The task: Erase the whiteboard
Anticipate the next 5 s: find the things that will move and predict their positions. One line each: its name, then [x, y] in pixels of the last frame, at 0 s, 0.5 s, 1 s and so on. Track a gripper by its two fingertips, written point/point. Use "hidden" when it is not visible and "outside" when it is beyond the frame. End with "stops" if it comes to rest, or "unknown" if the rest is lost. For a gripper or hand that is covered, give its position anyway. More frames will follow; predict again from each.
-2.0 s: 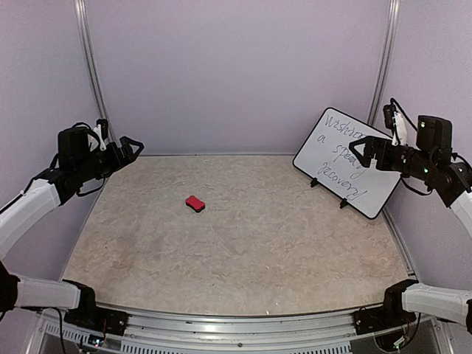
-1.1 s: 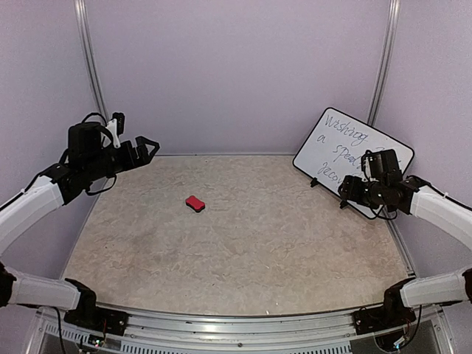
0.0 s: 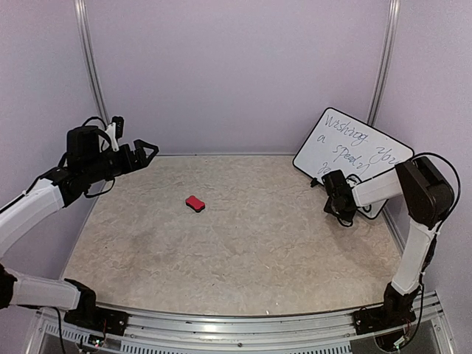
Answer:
whiteboard with stand: [353, 161] [353, 161] [346, 160] [339, 159] [325, 158] [289, 159] [270, 164] [263, 166] stops
robot's left gripper: [136, 157]/[157, 149] [136, 158]/[156, 149] [135, 157]/[155, 148] [135, 157]/[154, 149] [134, 157]/[153, 148] [133, 158]/[152, 148] [131, 159]/[151, 149] [132, 160]/[153, 150] [153, 185]/[178, 174] [177, 199]/[201, 192] [178, 201]/[201, 196]
robot's right gripper: [334, 206]/[348, 212] [336, 202]/[347, 207] [342, 203]/[345, 204] [343, 203]/[345, 204] [329, 204]/[331, 204] [304, 206]/[307, 206] [291, 210]/[293, 209] [282, 212]/[297, 207] [283, 211]/[303, 205] [287, 200]/[308, 194] [291, 194]/[312, 190]

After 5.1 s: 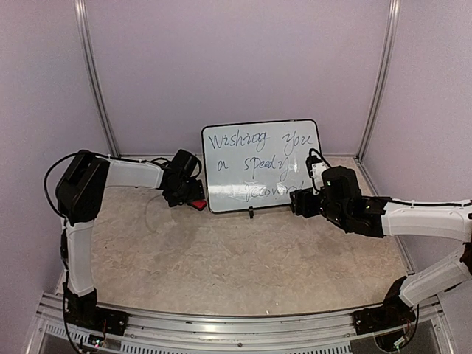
whiteboard with stand: [263, 166] [263, 166] [263, 166] [263, 166] [263, 166] [263, 166] [257, 166] [244, 169] [230, 177] [226, 179] [226, 179]
red eraser: [196, 203] [196, 209] [204, 231] [230, 242] [230, 242] [230, 242] [230, 242] [228, 245] [223, 250] hidden hidden
robot's left gripper: [179, 201]/[200, 196] [180, 203]/[197, 199] [194, 229]/[211, 227] [220, 226]/[243, 223] [171, 190]/[199, 179] [150, 188]/[178, 176] [146, 189]/[173, 176] [144, 188]/[172, 176] [142, 186]/[169, 173] [140, 185]/[167, 172] [133, 186]/[160, 172]
robot's right gripper: [291, 195]/[312, 190] [291, 195]/[312, 190] [288, 197]/[309, 191] [280, 201]/[300, 193] [251, 204]/[269, 198] [249, 216]/[262, 212] [250, 215]/[252, 214] [241, 222]/[243, 222] [227, 235]/[236, 230] [226, 228]/[245, 218] [210, 249]/[228, 238]

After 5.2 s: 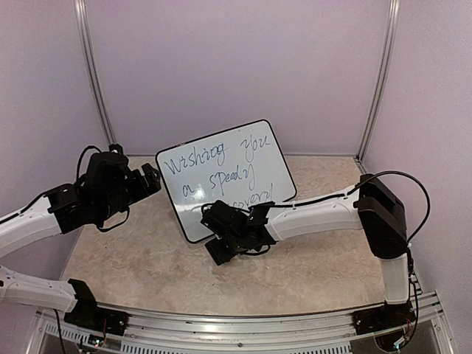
red eraser: hidden hidden hidden hidden hidden [220, 141] [215, 143] [211, 148] [210, 149] [210, 152] [210, 155]
robot's left gripper: [131, 187]/[158, 173] [127, 188]/[155, 173] [124, 183]/[152, 169] [120, 177]/[147, 162] [124, 156]/[144, 141] [149, 140]/[162, 131] [159, 153]/[169, 147] [165, 152]/[173, 148] [164, 149]/[170, 145] [167, 150]/[171, 147] [168, 146]/[171, 143]
robot's right gripper: [212, 253]/[230, 243] [216, 254]/[228, 248] [217, 253]/[229, 246] [221, 249]/[229, 244] [216, 198]/[225, 192] [219, 147]/[229, 141] [214, 150]/[224, 143] [210, 154]/[220, 148] [210, 155]/[219, 148] [211, 160]/[220, 154] [211, 161]/[220, 155]

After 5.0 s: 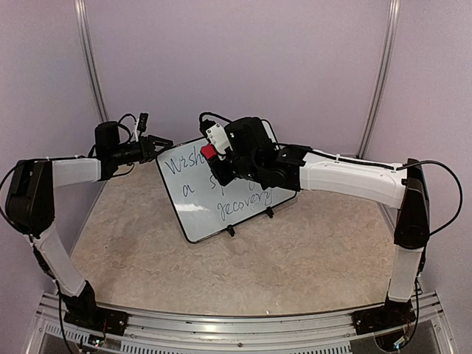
whiteboard with stand: [226, 179] [226, 179] [226, 180] [226, 183] [226, 187] stops
red eraser: [210, 155] [210, 155] [209, 157] [203, 166] [198, 176] [191, 179] [185, 184] [180, 187] [181, 187] [183, 184] [186, 180]
robot's left gripper: [168, 146]/[171, 143] [168, 149]/[172, 146] [170, 148]/[171, 147] [181, 146]/[182, 146] [176, 154]/[177, 154] [172, 161]/[173, 161] stops
robot's right gripper: [211, 161]/[220, 155] [211, 162]/[220, 155] [210, 162]/[219, 155] [210, 168]/[218, 161] [201, 182]/[209, 174] [181, 179]/[188, 169] [180, 194]/[186, 184] [182, 192]/[188, 183] [185, 195]/[191, 186] [198, 209]/[204, 201] [189, 184]/[196, 177]

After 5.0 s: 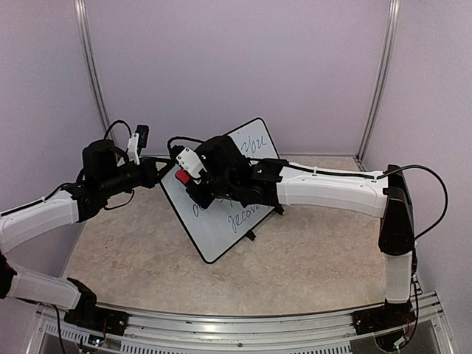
red eraser: [186, 180] [194, 192] [194, 181] [193, 174] [199, 183] [199, 173] [207, 184] [205, 179] [204, 183] [202, 173] [201, 164]
robot's right gripper: [189, 184]/[195, 177] [198, 198]/[204, 191] [197, 190]/[204, 184] [195, 182]/[201, 176] [204, 195]/[210, 189] [199, 174]/[205, 168] [210, 193]/[216, 188] [204, 185]/[211, 180] [210, 202]/[216, 197] [209, 191]/[215, 186] [203, 171]/[210, 165]

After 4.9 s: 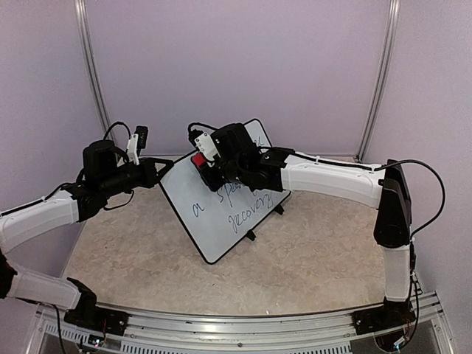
red eraser: [201, 164] [201, 165] [202, 166] [204, 167] [204, 166] [206, 165] [214, 170] [210, 162] [214, 171] [218, 173] [218, 169]
robot's right gripper: [203, 170]/[209, 165] [214, 188]/[220, 182] [202, 169]/[208, 163] [209, 181]/[216, 176] [211, 178]/[218, 173] [210, 178]/[217, 173] [225, 197]/[231, 192] [209, 164]/[216, 159] [218, 186]/[224, 181] [214, 169]/[221, 164] [223, 185]/[229, 180]

